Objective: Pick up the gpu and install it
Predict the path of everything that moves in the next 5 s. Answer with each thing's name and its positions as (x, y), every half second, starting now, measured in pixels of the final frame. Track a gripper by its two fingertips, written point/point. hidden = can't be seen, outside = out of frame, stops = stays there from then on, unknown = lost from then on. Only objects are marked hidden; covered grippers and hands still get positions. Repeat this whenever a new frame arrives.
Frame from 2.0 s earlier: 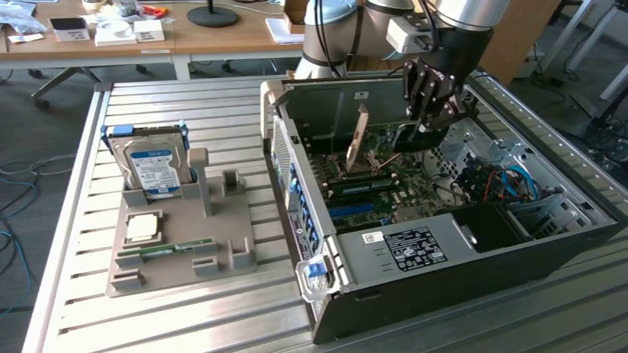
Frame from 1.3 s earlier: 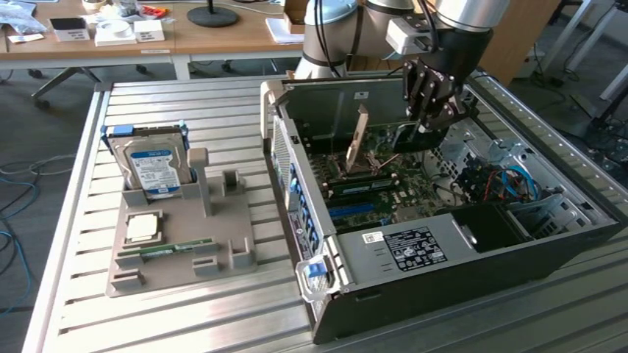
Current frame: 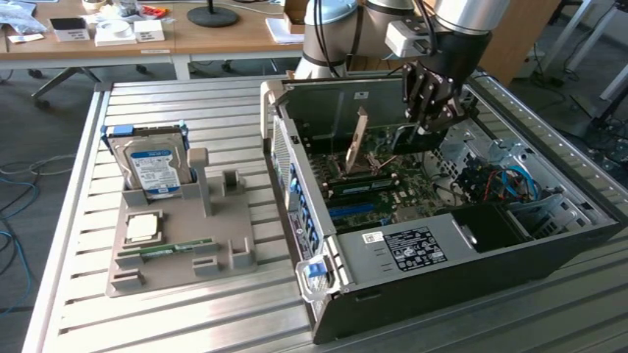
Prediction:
graphics card with metal bracket: (394, 142) (394, 143) (394, 144) (394, 145) (394, 147) (392, 150) (391, 151) (391, 152) stops
gripper: (411, 131)/(416, 138) (411, 131)/(416, 138) (411, 131)/(416, 138) (410, 132)/(415, 139) (409, 134)/(414, 142) (408, 137)/(413, 144) (408, 139)/(413, 146) (407, 139)/(412, 147) stops

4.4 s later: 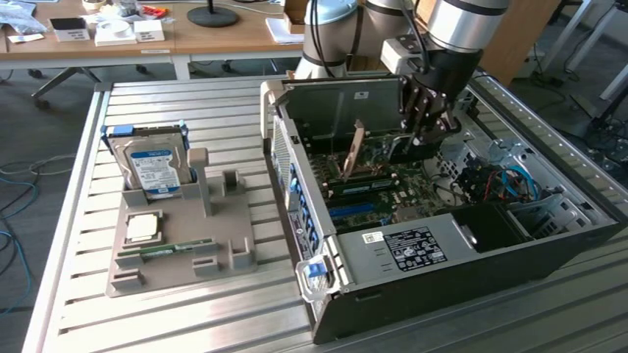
graphics card with metal bracket: (391, 153) (390, 156) (389, 158) (388, 161) (388, 162) (388, 162) (388, 163) stops
gripper: (407, 141)/(412, 148) (406, 143)/(411, 150) (405, 145)/(410, 153) (404, 148)/(409, 155) (403, 150)/(408, 157) (403, 150)/(408, 157) (403, 150)/(408, 158) (402, 152)/(407, 160) stops

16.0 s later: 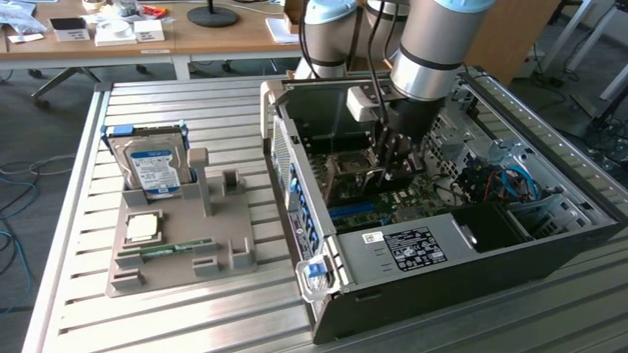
graphics card with metal bracket: (364, 183) (361, 185) (360, 185) (360, 185) (359, 188) (358, 189) (357, 189) stops

